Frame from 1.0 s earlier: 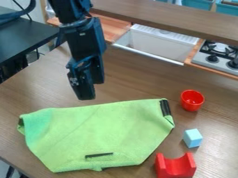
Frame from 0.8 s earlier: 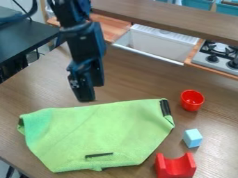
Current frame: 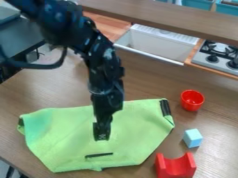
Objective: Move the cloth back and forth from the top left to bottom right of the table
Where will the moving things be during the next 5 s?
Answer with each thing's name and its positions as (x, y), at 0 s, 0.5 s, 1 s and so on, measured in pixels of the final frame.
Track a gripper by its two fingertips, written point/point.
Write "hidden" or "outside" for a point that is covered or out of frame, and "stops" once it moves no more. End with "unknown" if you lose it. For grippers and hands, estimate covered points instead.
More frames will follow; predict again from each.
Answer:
green cloth: (96, 135) (96, 134) (101, 120) (102, 101) (97, 97) (91, 108) (88, 128) (87, 138) (93, 115) (94, 98) (94, 91)
black robot gripper: (102, 140)/(106, 123) (105, 140)/(106, 126) (111, 127)/(109, 115) (113, 106)/(109, 96) (109, 102)/(105, 93) (102, 115)/(99, 104) (95, 136)/(95, 122) (93, 145)/(94, 131) (103, 120)/(101, 109) (104, 103)/(101, 94) (105, 96)/(100, 87)

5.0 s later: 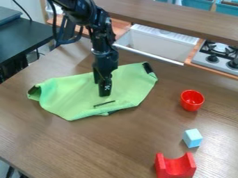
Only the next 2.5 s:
green cloth: (94, 91) (90, 108) (86, 125) (85, 135) (93, 117) (98, 104)
black robot gripper: (105, 96)/(100, 87) (98, 114)/(96, 103) (92, 132)/(92, 119) (89, 142)/(90, 128) (100, 123)/(99, 111) (105, 109)/(104, 99)

